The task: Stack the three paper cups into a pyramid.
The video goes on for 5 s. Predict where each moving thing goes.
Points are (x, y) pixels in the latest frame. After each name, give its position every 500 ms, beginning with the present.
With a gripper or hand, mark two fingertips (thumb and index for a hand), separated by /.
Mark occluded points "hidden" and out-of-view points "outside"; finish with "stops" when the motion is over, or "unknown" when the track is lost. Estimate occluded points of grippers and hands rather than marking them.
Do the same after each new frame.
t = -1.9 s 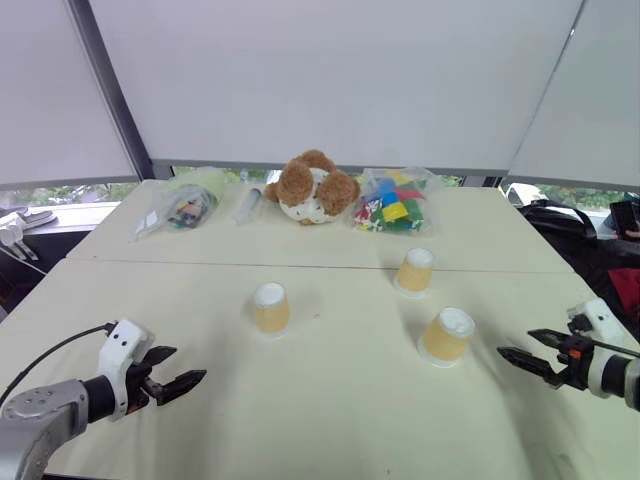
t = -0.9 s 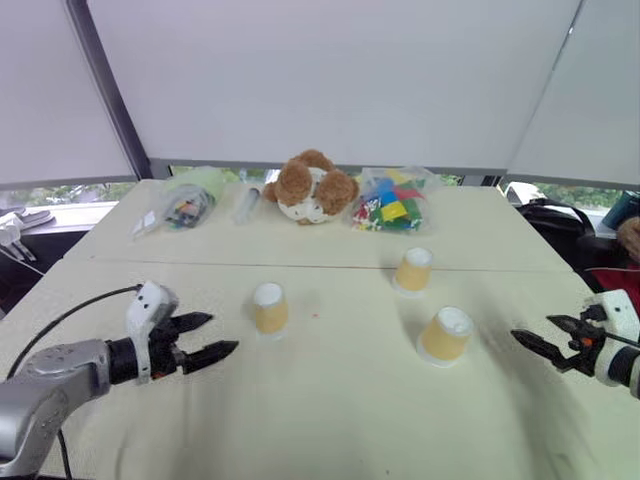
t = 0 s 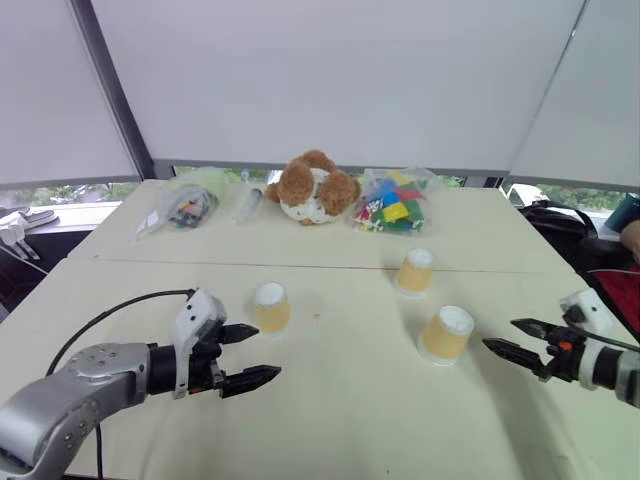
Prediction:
yellow paper cup: (445, 335) (445, 335) (444, 332) (442, 330) (442, 330) (444, 334) (444, 334) (382, 336) (363, 344) (360, 350) (360, 350)
left gripper: (282, 369)/(260, 330) (290, 383)/(274, 338) (290, 382)/(272, 338) (289, 381)/(271, 337) (290, 379)/(270, 337) (289, 376)/(271, 335) (287, 376)/(269, 334) (281, 371)/(263, 328) (278, 364)/(261, 322) (278, 352)/(258, 313) (280, 340)/(258, 305)
right gripper: (482, 340)/(510, 321) (450, 330)/(474, 311) (444, 325)/(468, 306) (438, 321)/(462, 301) (434, 320)/(458, 300) (434, 327)/(459, 307) (434, 327)/(459, 310) (374, 334)/(392, 308) (368, 299)/(384, 273) (384, 245)/(406, 228) (395, 258)/(424, 245)

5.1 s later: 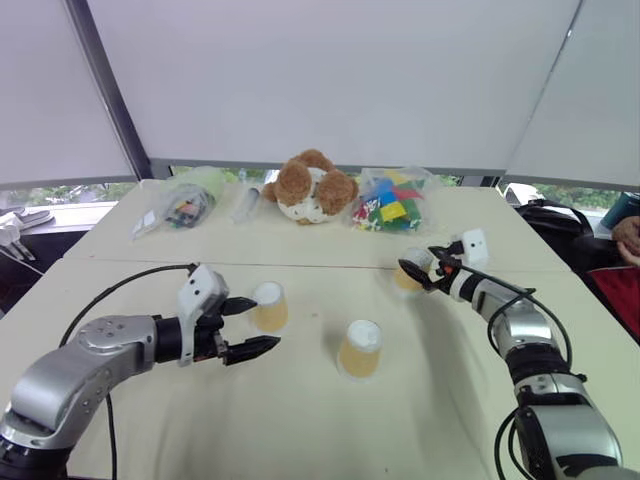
yellow paper cup: (413, 272) (411, 272) (431, 298) (412, 344) (408, 352) (405, 357) (409, 360) stops
yellow paper cup: (270, 309) (270, 309) (270, 309) (270, 309) (270, 309) (270, 309) (272, 309) (277, 308) (282, 307) (317, 297) (351, 288)
left gripper: (281, 338)/(258, 303) (283, 331)/(259, 297) (284, 343)/(265, 305) (286, 340)/(268, 303) (286, 341)/(269, 304) (287, 341)/(270, 303) (274, 328)/(254, 295) (270, 307)/(245, 281) (296, 300)/(271, 274) (331, 293)/(307, 264) (367, 286)/(344, 255)
right gripper: (397, 260)/(427, 248) (400, 260)/(424, 251) (419, 291)/(438, 269) (400, 335)/(418, 310) (396, 343)/(414, 318) (387, 356)/(405, 322) (391, 334)/(406, 299) (398, 313)/(410, 277) (395, 342)/(403, 301) (414, 344)/(426, 306) (432, 346)/(448, 311)
human hand: (622, 243)/(613, 235) (616, 243)/(605, 244) (617, 244)/(605, 245) (623, 243)/(617, 237) (622, 243)/(615, 237) (622, 243)/(615, 237) (625, 244)/(619, 238) (628, 246)/(623, 240) (631, 247)/(626, 241) stops

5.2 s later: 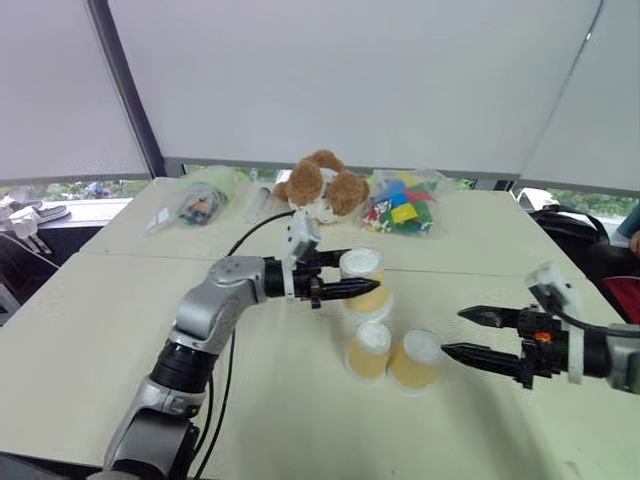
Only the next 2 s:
yellow paper cup: (365, 284) (392, 303) (403, 318) stops
left gripper: (381, 283)/(358, 251) (409, 304)/(386, 268) (422, 326)/(402, 282) (422, 321)/(406, 270) (420, 302)/(407, 253)
right gripper: (440, 347)/(457, 313) (443, 346)/(463, 314) (443, 345)/(466, 313) (446, 343)/(469, 311) (447, 341)/(471, 310)

